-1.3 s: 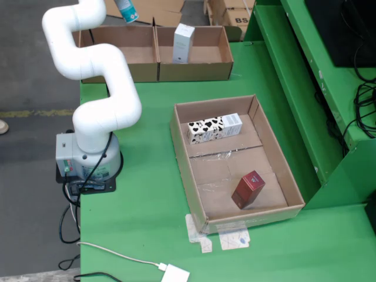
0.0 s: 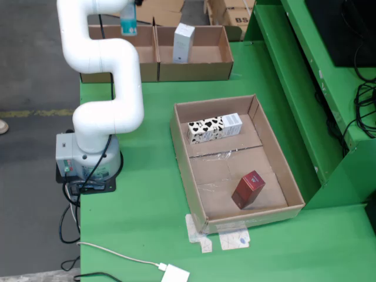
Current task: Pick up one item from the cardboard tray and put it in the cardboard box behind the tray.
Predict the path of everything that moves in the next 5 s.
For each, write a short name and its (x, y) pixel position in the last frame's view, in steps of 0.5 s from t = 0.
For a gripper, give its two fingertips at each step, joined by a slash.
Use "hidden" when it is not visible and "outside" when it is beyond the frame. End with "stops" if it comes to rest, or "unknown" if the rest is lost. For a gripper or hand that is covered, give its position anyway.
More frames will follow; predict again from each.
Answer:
white and teal bottle: (128, 19) (134, 51) (135, 55) (136, 54) (136, 54) (136, 54) (140, 52) stops
black robot gripper: (119, 5)/(139, 5) (124, 45)/(143, 45) (125, 50)/(144, 52) (126, 51)/(145, 52) (126, 51)/(145, 52) (126, 51)/(145, 52) (117, 52)/(151, 55) (109, 50)/(153, 51) stops

